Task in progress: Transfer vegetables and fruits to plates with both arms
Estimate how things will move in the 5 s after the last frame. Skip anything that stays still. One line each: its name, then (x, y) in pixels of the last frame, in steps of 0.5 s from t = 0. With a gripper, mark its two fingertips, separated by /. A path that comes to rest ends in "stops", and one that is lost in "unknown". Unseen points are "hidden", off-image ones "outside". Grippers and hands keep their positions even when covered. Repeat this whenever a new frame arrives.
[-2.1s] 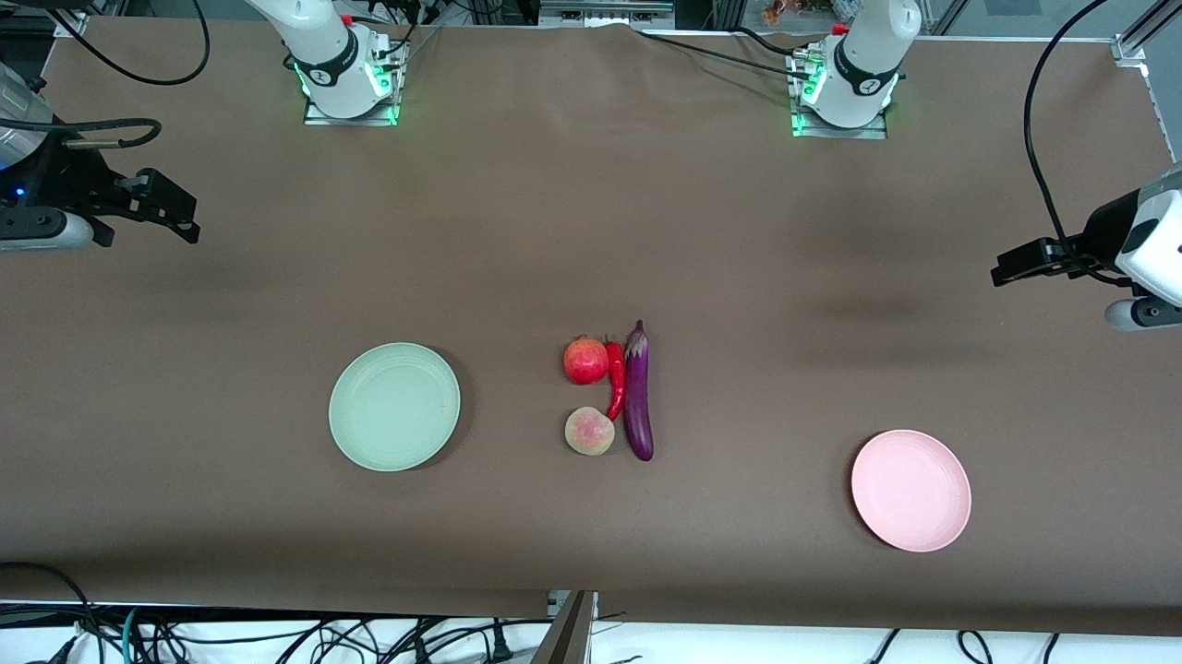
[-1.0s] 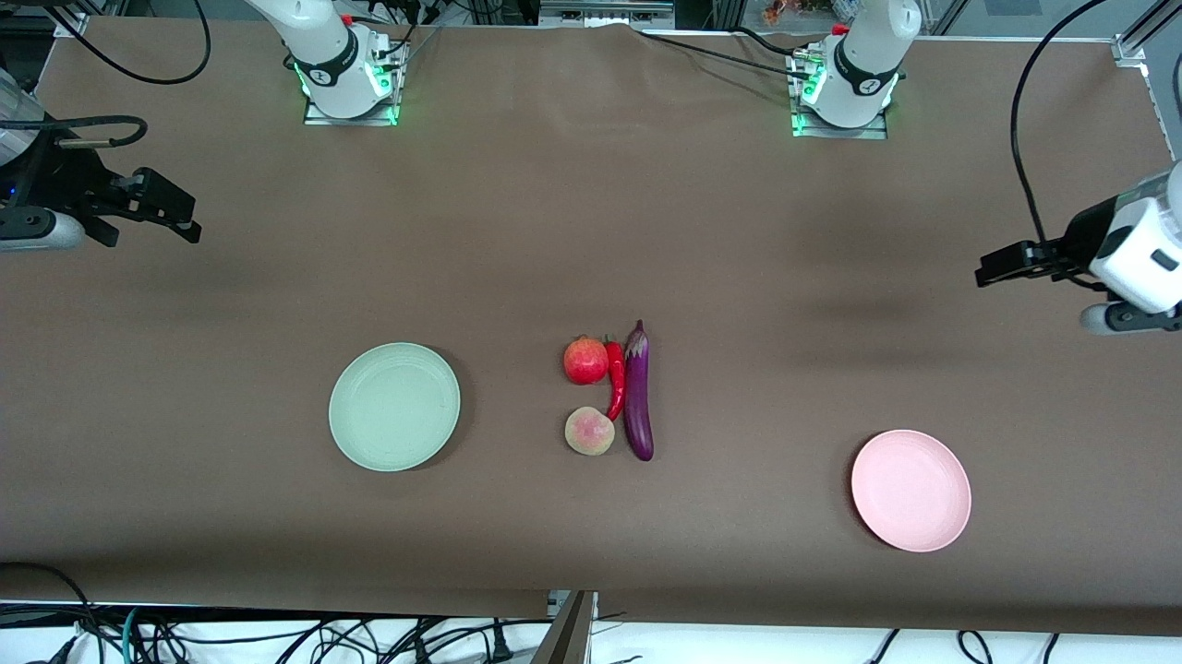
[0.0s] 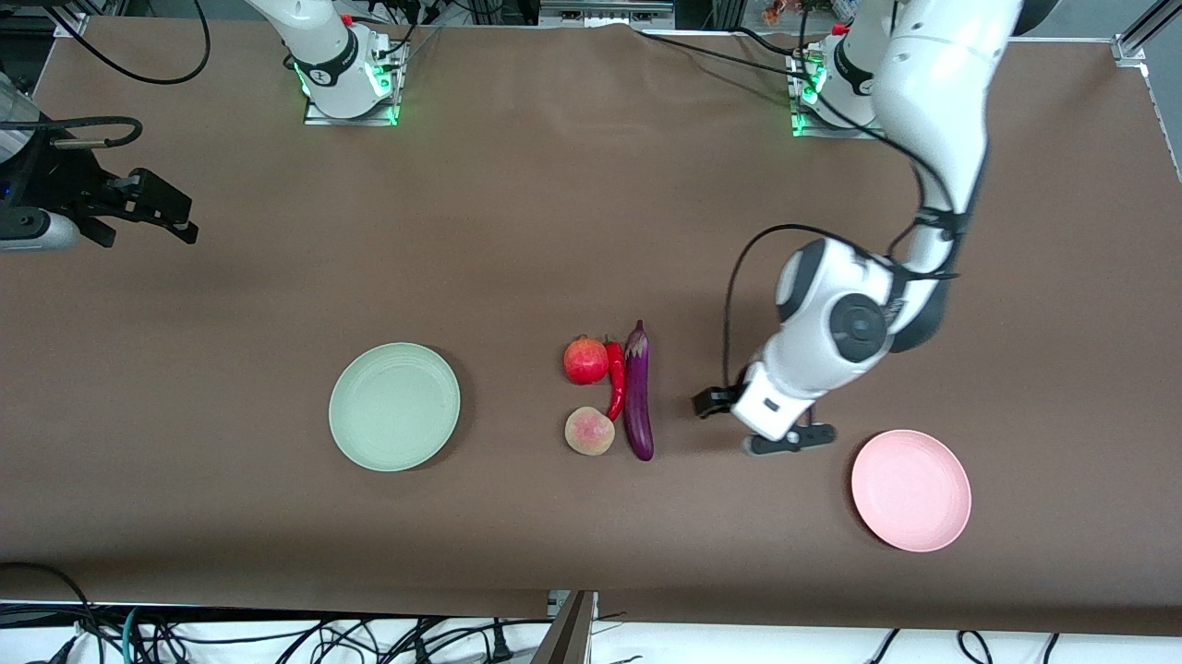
purple eggplant: (637, 391) (637, 391) (637, 391) (643, 392) (656, 399) (746, 421) (861, 446) (911, 454) (905, 450) stops
pink-yellow peach: (589, 432) (589, 432) (589, 432) (586, 437) (569, 457) (556, 476) (548, 491) (541, 492) stops
robot's left gripper: (703, 413)/(753, 405) (655, 413)/(704, 408) (627, 397)/(675, 397) (619, 396)/(660, 397) (636, 403)/(656, 403) (770, 453)/(790, 453) (884, 464)/(904, 462) (894, 458)/(914, 456) (888, 457)/(911, 455) (863, 463)/(913, 459) (824, 463)/(873, 462)
robot's right gripper: (117, 241)/(192, 238) (99, 241)/(173, 240) (95, 244)/(170, 244) (102, 251)/(178, 248) (122, 285)/(194, 283) (148, 297)/(217, 294) (203, 307)/(270, 300) (225, 307)/(290, 300) (333, 300)/(392, 308) (510, 335)/(560, 346) (543, 341)/(591, 352)

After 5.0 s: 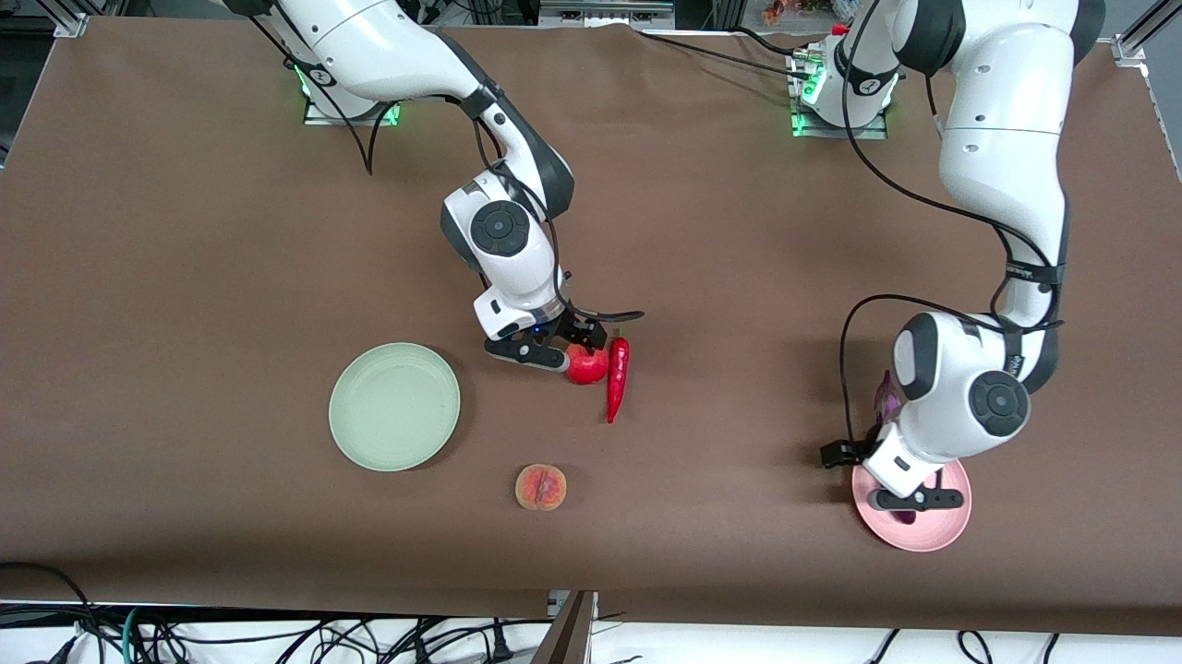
purple eggplant: (896, 448) (910, 450) (912, 450) (910, 450) (910, 450) (910, 450) (910, 450) (910, 450) (913, 451) stops
red chili pepper: (617, 376) (617, 376) (617, 376) (617, 376) (617, 376) (619, 377) (717, 419) (815, 461) (891, 492) stops
red pomegranate: (585, 360) (585, 360) (573, 361) (543, 367) (409, 422) (357, 424) (361, 431) (366, 438) stops
robot's left gripper: (826, 463)/(875, 462) (796, 461)/(845, 463) (757, 454)/(806, 454) (702, 432)/(752, 434) (619, 380)/(668, 384) (595, 350)/(635, 354) (608, 359)/(624, 360) (715, 423)/(733, 421) (892, 455)/(910, 453) (871, 457)/(888, 456) (866, 461)/(900, 457)
robot's right gripper: (543, 341)/(591, 351) (553, 353)/(599, 365) (563, 361)/(604, 370) (523, 377)/(567, 382) (377, 424)/(426, 421) (349, 418)/(402, 416) (391, 416)/(442, 423) (466, 455)/(513, 467) (512, 471)/(555, 483) (521, 473)/(564, 480) (506, 484)/(550, 489)

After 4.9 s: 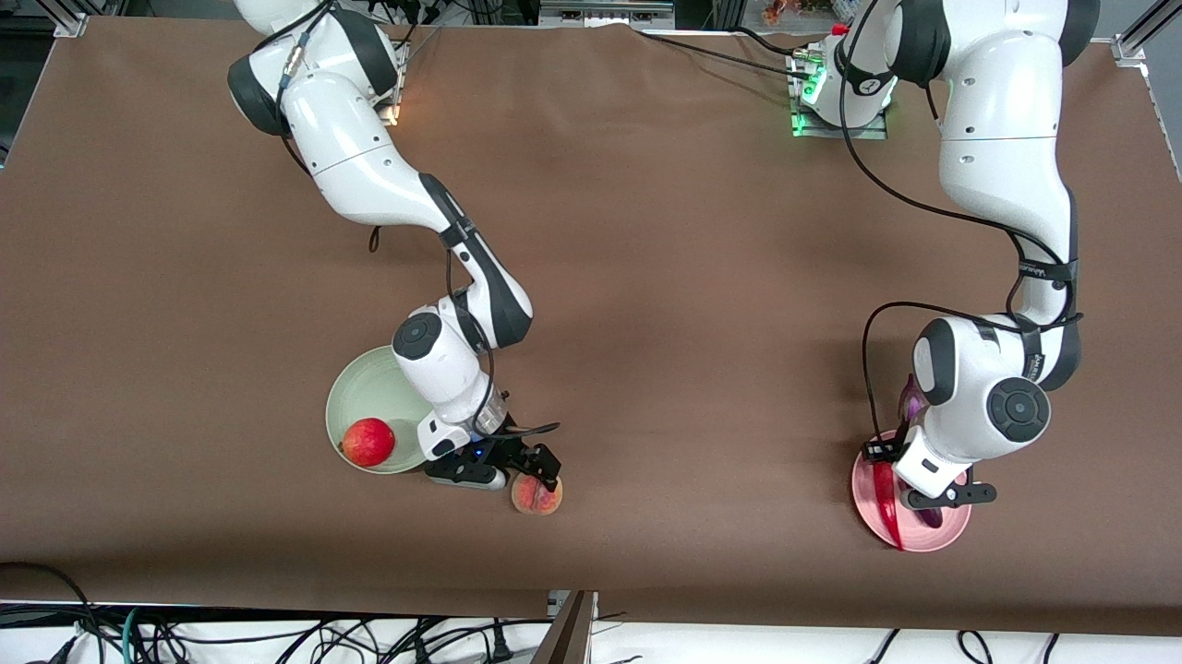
pink-yellow peach: (536, 491) (532, 496) (510, 490) (425, 443) (426, 428) (428, 413) (429, 400) (430, 395) (428, 401) stops
robot's left gripper: (867, 459)/(895, 455) (869, 466)/(919, 459) (900, 446)/(956, 440) (947, 364)/(1009, 358) (1014, 282)/(1084, 276) (969, 260)/(1038, 259) (992, 264)/(1061, 261) (984, 265)/(1052, 262) stops
robot's right gripper: (508, 482)/(552, 488) (510, 491)/(544, 495) (492, 486)/(527, 489) (395, 435)/(433, 437) (371, 399)/(419, 404) (301, 397)/(354, 403) (166, 303)/(231, 303) (147, 293)/(215, 292) (135, 295)/(205, 294) stops

